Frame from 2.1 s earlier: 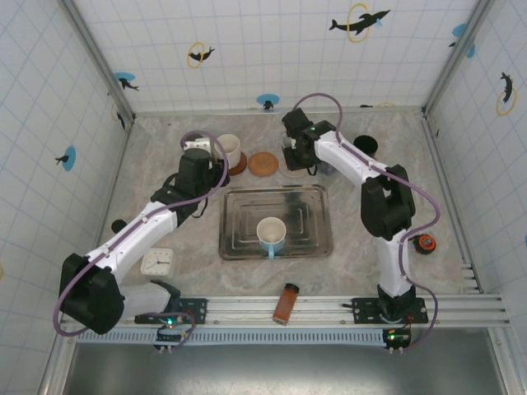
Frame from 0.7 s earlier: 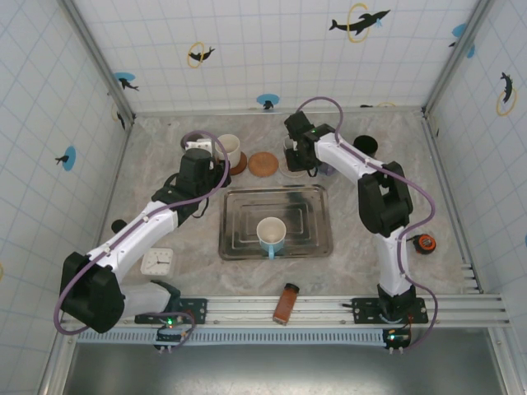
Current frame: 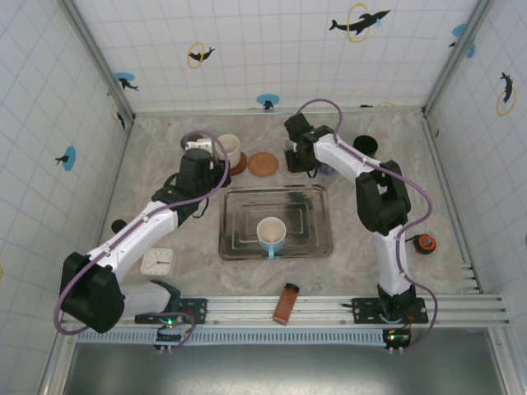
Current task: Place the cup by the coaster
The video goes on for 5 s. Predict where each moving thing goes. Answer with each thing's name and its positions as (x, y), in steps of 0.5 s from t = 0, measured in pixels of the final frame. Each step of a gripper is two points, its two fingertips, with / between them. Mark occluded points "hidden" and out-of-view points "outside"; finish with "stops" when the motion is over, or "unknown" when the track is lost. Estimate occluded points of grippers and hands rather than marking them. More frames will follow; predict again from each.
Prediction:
robot's left gripper: (210, 165)/(228, 163) (210, 165)/(228, 163) (210, 165)/(228, 163) (210, 165)/(228, 163) (210, 165)/(228, 163) (213, 164)/(231, 162) (226, 163)/(244, 163) (234, 166)/(253, 168) (255, 192)/(275, 199) (256, 225)/(277, 235) (250, 240)/(272, 250)
robot's right gripper: (297, 167)/(300, 167) (296, 167)/(300, 167) (294, 168)/(301, 167) (290, 166)/(303, 165) (291, 153)/(309, 150) (299, 134)/(320, 135) (310, 148)/(331, 151) (318, 150)/(342, 155) (329, 151)/(358, 161) (332, 152)/(361, 162) (334, 151)/(363, 162)

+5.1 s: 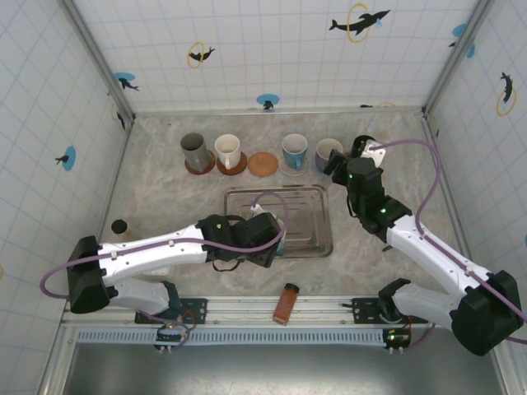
robot's left gripper: (251, 242)/(273, 252) (257, 248)/(278, 257) (261, 250)/(278, 258) (262, 251)/(277, 257) (258, 250)/(273, 256) (259, 251)/(272, 256) (261, 250)/(273, 254) (263, 249)/(273, 253) (265, 249)/(270, 251) (264, 248)/(267, 249) (263, 245)/(266, 246)

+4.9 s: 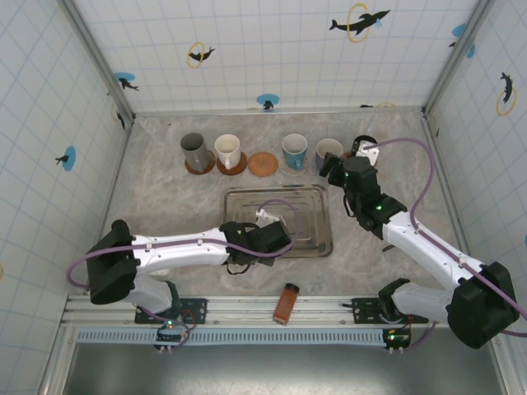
light blue mug: (272, 230) (268, 219) (264, 202) (263, 185) (263, 163) (263, 150) stops
robot's left gripper: (263, 245)/(266, 247) (258, 236)/(262, 236) (254, 220)/(258, 221) (257, 204)/(260, 204) (258, 181)/(261, 181) (259, 166)/(262, 166) stops

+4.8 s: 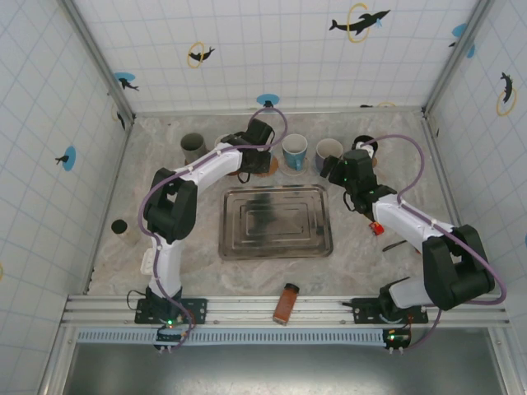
robot's left gripper: (257, 166)/(260, 166) (258, 166)/(260, 166) (258, 165)/(261, 165) (258, 165)/(261, 165) (258, 165)/(261, 165) (257, 165)/(260, 166) (257, 166)/(260, 166) (257, 166)/(260, 167) (255, 168)/(262, 168) (252, 167)/(266, 169) (249, 159)/(266, 161)

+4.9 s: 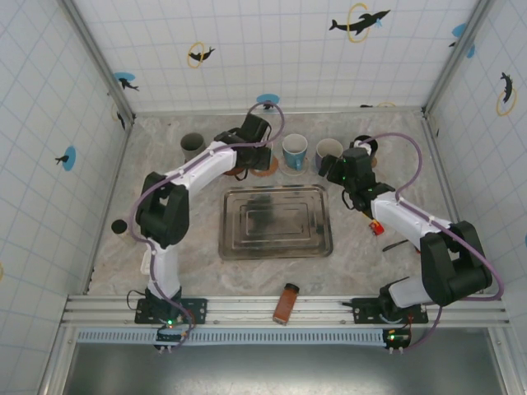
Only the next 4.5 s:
robot's left gripper: (250, 160)/(267, 162) (238, 155)/(259, 157) (195, 160)/(228, 160) (168, 174)/(201, 170) (145, 192)/(175, 184) (156, 184)/(186, 181) (158, 185)/(186, 183) (158, 177)/(186, 175) stops
robot's right gripper: (324, 159)/(349, 169) (325, 158)/(350, 168) (330, 150)/(356, 161) (338, 166)/(367, 171) (370, 181)/(401, 186) (374, 180)/(404, 184) (371, 176)/(401, 178) (367, 178)/(396, 181) (374, 175)/(404, 181) (375, 176)/(404, 182)

